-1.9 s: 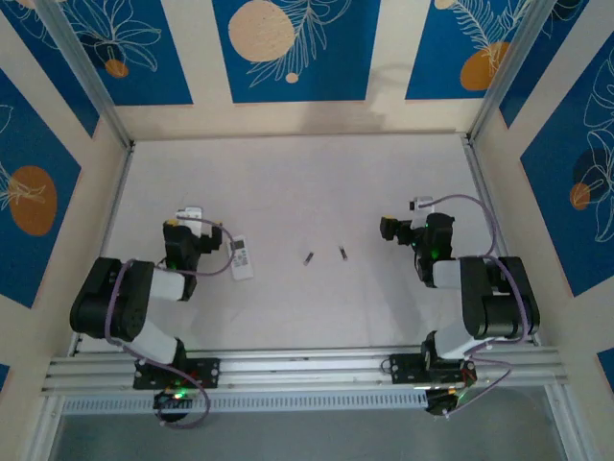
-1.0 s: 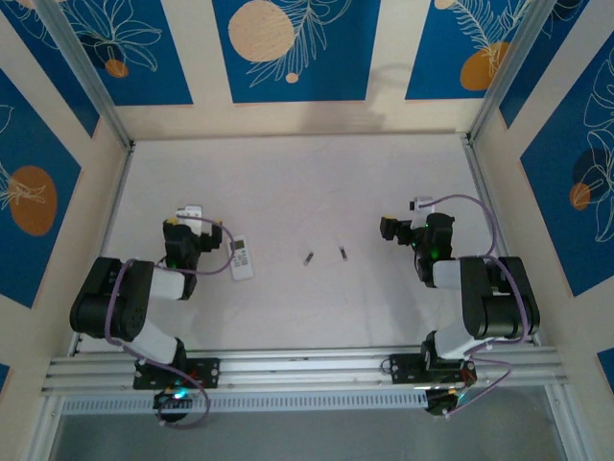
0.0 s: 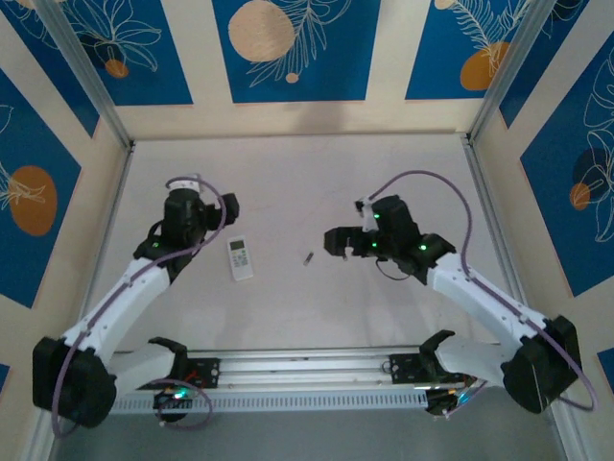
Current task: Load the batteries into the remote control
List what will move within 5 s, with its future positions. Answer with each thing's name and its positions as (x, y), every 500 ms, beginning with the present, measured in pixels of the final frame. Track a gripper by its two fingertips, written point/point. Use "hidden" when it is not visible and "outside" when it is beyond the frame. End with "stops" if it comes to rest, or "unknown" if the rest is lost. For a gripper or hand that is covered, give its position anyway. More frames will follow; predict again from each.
white remote control: (240, 258) (240, 258) (240, 258) (240, 258) (260, 235) (279, 211) (299, 187) (293, 192) (285, 205) (278, 212) (278, 201)
robot's left gripper: (197, 207)/(230, 199) (220, 253)/(253, 248) (221, 248)/(249, 244) (230, 249)/(250, 245) (252, 224)/(266, 219) (282, 182)/(288, 176) (298, 172)/(301, 167) (285, 177)/(297, 171) (255, 194)/(273, 187) (284, 205)/(288, 202) (280, 189)/(283, 188)
robot's right gripper: (328, 239)/(358, 237) (310, 262)/(340, 257) (316, 258)/(346, 254) (318, 257)/(349, 252) (320, 233)/(346, 236) (298, 206)/(307, 213) (290, 204)/(293, 207) (290, 210)/(296, 210) (275, 224)/(291, 218) (274, 234)/(290, 225) (283, 212)/(312, 206)

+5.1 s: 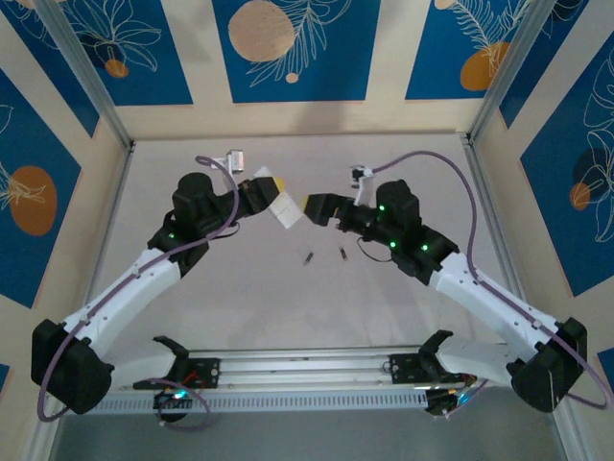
white remote control: (278, 198) (276, 188) (272, 185) (267, 182) (262, 179) (262, 177) (262, 179) (260, 187) (259, 193) (256, 200) (253, 207)
white battery cover: (289, 213) (289, 205) (286, 201) (282, 198) (279, 194) (279, 193) (279, 196) (276, 203) (281, 209) (299, 211) (317, 213)
robot's left gripper: (281, 184)/(283, 182) (280, 173)/(282, 172) (279, 171)/(280, 170) (273, 169)/(274, 168) (260, 160)/(262, 159) (260, 158)/(262, 157) (261, 161)/(262, 159) (258, 169)/(261, 168) (258, 172)/(260, 171) (255, 172)/(258, 171) (249, 178)/(252, 177)
robot's right gripper: (302, 201)/(325, 203) (295, 197)/(301, 204) (286, 200)/(289, 203) (287, 203)/(289, 205) (300, 218)/(302, 220) (292, 203)/(296, 209) (270, 187)/(275, 196) (270, 194)/(278, 202) (275, 203)/(281, 209) (285, 215)/(291, 220) (323, 191)/(333, 194)

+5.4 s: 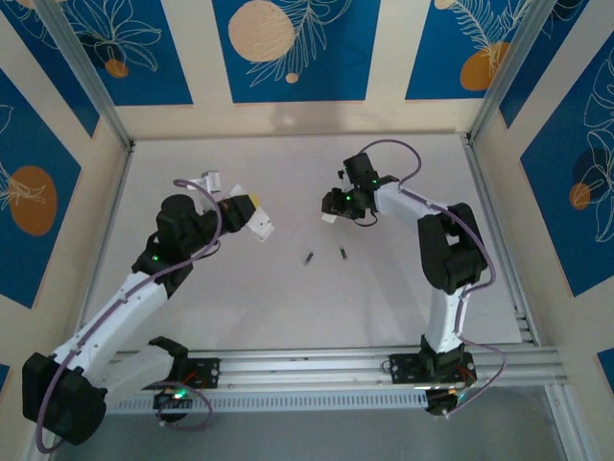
white remote control: (250, 213) (252, 226) (255, 237) (264, 243) (273, 248) stops
small dark battery: (308, 258) (308, 258) (308, 258) (308, 258) (308, 258) (308, 258) (308, 258) (306, 256) (295, 242) (284, 229) (278, 225)
robot's left gripper: (252, 198)/(255, 197) (254, 212)/(257, 211) (255, 226)/(258, 224) (265, 237)/(269, 235) (258, 243)/(266, 238) (247, 237)/(259, 232) (229, 221)/(249, 217) (227, 225)/(249, 221) (228, 227)/(250, 222) (265, 225)/(277, 218) (280, 220)/(283, 218)
robot's right gripper: (326, 208)/(337, 210) (331, 212)/(347, 216) (331, 202)/(350, 206) (331, 213)/(352, 216) (332, 214)/(353, 218) (324, 222)/(345, 225) (307, 251)/(320, 252) (303, 258)/(313, 258) (308, 257)/(310, 257) (286, 230)/(289, 229) (280, 235)/(282, 234)

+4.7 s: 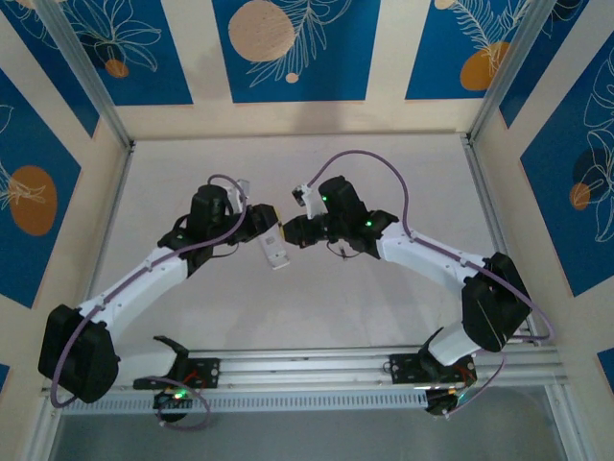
small dark battery: (279, 224) (278, 225) (276, 227) (275, 226) (275, 220) (275, 214) (276, 217) (279, 235) (281, 253) (281, 262) (279, 263)
robot's left gripper: (273, 220)/(280, 216) (282, 222)/(286, 219) (284, 225)/(285, 224) (274, 216)/(275, 215) (269, 211)/(269, 210) (267, 210)/(268, 209) (233, 217)/(249, 204) (206, 233)/(240, 231) (201, 238)/(235, 239) stops
robot's right gripper: (282, 232)/(284, 231) (280, 235)/(282, 234) (279, 236)/(283, 235) (288, 234)/(300, 230) (277, 223)/(283, 223) (273, 222)/(274, 222) (292, 202)/(292, 201) (293, 256)/(293, 256) (290, 255)/(289, 254) (288, 260)/(288, 259) (287, 261)/(287, 260)

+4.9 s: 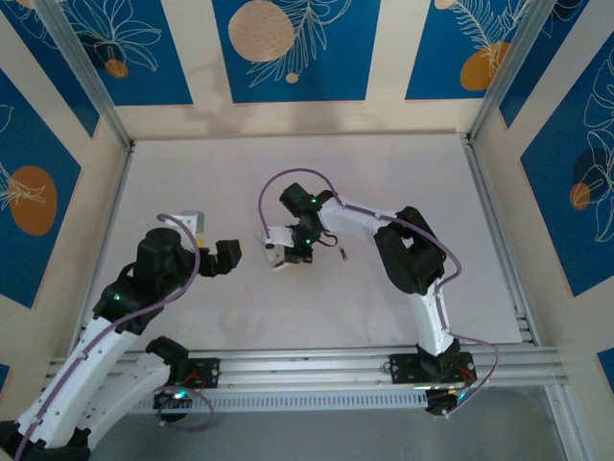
robot's left gripper: (203, 241)/(237, 242) (203, 242)/(237, 243) (203, 242)/(237, 243) (231, 235)/(258, 229) (261, 231)/(285, 227) (261, 234)/(283, 231) (267, 234)/(283, 232) stops
robot's right gripper: (287, 261)/(287, 260) (285, 264)/(284, 260) (284, 265)/(283, 255) (303, 229)/(313, 222) (323, 247)/(334, 249) (326, 250)/(338, 252) (319, 254)/(326, 256) (293, 260)/(297, 261) (284, 261)/(287, 262) stops

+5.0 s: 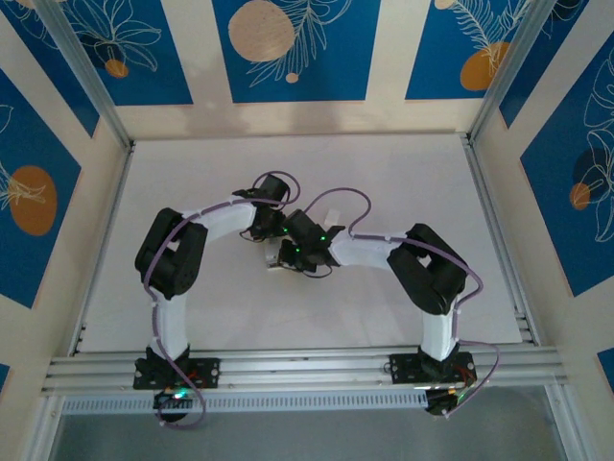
robot's left gripper: (268, 234)/(282, 232) (268, 234)/(282, 232) (267, 235)/(282, 232) (263, 235)/(285, 231) (249, 196)/(276, 194) (238, 235)/(270, 235) (237, 235)/(270, 234) (236, 233)/(268, 233) (210, 227)/(242, 223) (202, 235)/(234, 231) (204, 237)/(236, 233)
robot's right gripper: (282, 262)/(285, 263) (283, 264)/(285, 264) (282, 260)/(288, 260) (309, 242)/(322, 243) (349, 245)/(362, 245) (341, 244)/(350, 244) (338, 249)/(344, 248) (333, 243)/(334, 243) (264, 241)/(265, 240) (261, 253)/(262, 253) (267, 257)/(267, 257)

